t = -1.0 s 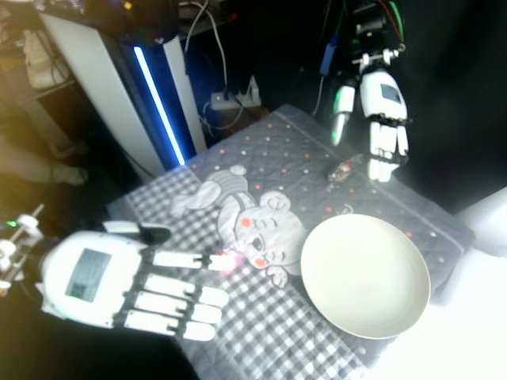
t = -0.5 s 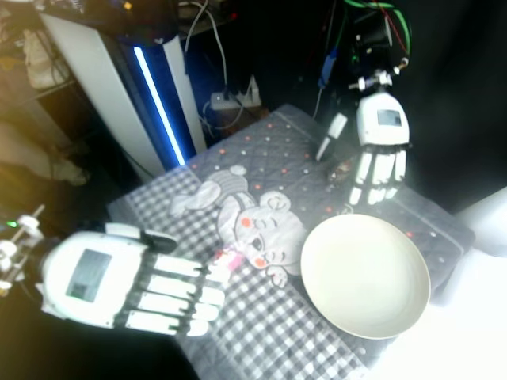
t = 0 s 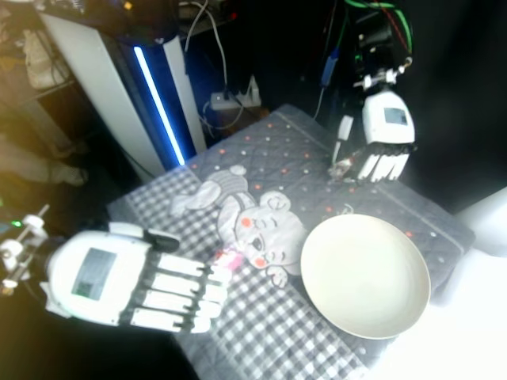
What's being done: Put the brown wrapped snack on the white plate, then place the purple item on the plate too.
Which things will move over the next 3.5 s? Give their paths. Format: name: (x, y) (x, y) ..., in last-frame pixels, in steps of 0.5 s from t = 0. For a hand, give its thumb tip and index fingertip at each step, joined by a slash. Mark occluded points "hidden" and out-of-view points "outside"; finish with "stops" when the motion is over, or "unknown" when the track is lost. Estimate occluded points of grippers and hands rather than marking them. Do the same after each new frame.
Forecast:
brown wrapped snack: (343, 168) (363, 218) (367, 243) (371, 268) (372, 279) stops
purple wrapped candy: (229, 259) (229, 259) (230, 255) (230, 252) (220, 246) (220, 249) hidden (369, 237)
left robot hand: (178, 244)/(231, 276) (185, 244)/(237, 275) (196, 248)/(239, 271) (208, 252)/(240, 267) (204, 251)/(234, 259) (202, 255)/(230, 266) (337, 231)/(366, 237) (295, 226)/(380, 255)
right robot hand: (333, 165)/(356, 180) (346, 214)/(375, 231) (328, 182)/(364, 206) (311, 150)/(352, 180) (306, 139)/(350, 172) (306, 140)/(351, 174) (303, 135)/(345, 171) (300, 127)/(328, 156)

